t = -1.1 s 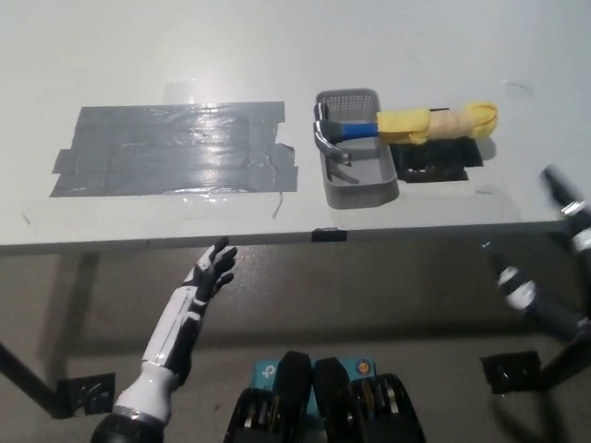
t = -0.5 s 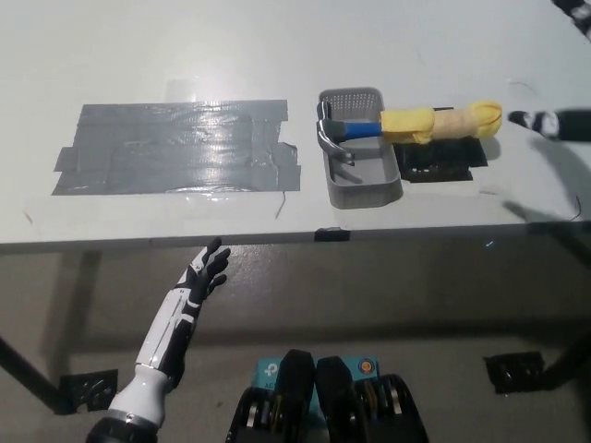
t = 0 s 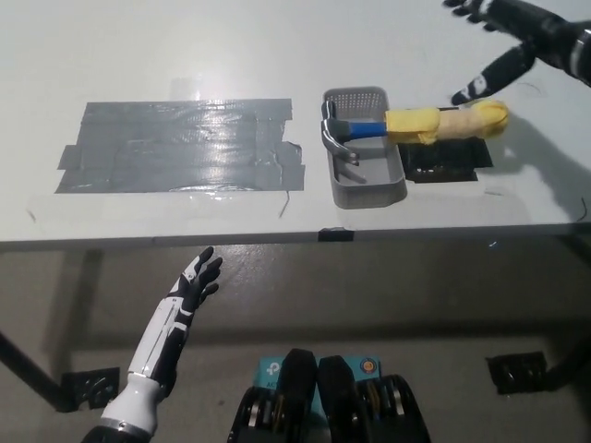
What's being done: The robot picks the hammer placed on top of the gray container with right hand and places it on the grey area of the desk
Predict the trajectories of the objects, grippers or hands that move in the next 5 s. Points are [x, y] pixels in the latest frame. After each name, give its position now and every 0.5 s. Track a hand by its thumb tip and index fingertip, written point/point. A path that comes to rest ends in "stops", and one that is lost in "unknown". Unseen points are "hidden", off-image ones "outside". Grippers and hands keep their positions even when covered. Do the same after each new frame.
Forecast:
hammer with yellow-wrapped handle: [412, 126] [412, 126] [412, 126] [412, 126] [412, 126] [412, 127] [411, 129] [413, 126] [413, 96] [390, 29] [311, 41]
left robot hand: [184, 276]/[211, 247] [181, 274]/[209, 246] [180, 274]/[208, 246] [179, 274]/[207, 246] [179, 274]/[206, 246] [180, 273]/[208, 244] [181, 273]/[210, 244] [181, 274]/[210, 246] [182, 275]/[211, 246] [184, 279]/[214, 250] [188, 286]/[219, 258]
right robot hand: [452, 101]/[442, 3] [427, 116]/[397, 40] [423, 144]/[387, 85] [427, 155]/[394, 98] [428, 162]/[398, 103] [421, 172]/[396, 110] [414, 173]/[396, 112] [409, 160]/[400, 108] [409, 127]/[401, 74] [390, 64]/[380, 2] [321, 77]/[308, 20]

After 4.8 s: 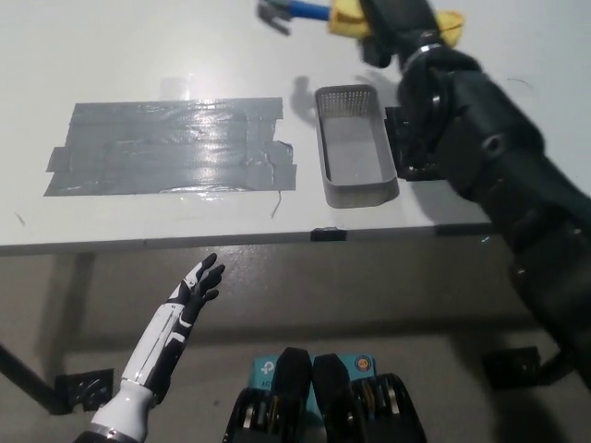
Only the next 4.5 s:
hammer with yellow-wrapped handle: [360, 18] [238, 74] [209, 121] [234, 169] [242, 178] [242, 184] stops
left robot hand: [186, 282]/[216, 254] [192, 292]/[222, 264] [206, 291]/[236, 262] [214, 279]/[245, 252] [219, 275]/[250, 248] [221, 274]/[252, 246] [221, 265]/[253, 238] [221, 262]/[252, 235] [220, 263]/[251, 237] [191, 262]/[221, 234]
right robot hand: [367, 57]/[358, 0] [252, 107]/[232, 49] [225, 153]/[202, 96] [243, 199]/[229, 147] [248, 206]/[230, 146] [229, 158]/[218, 75] outside [399, 2]/[434, 0] [463, 133]/[508, 66] [464, 288]/[506, 177]

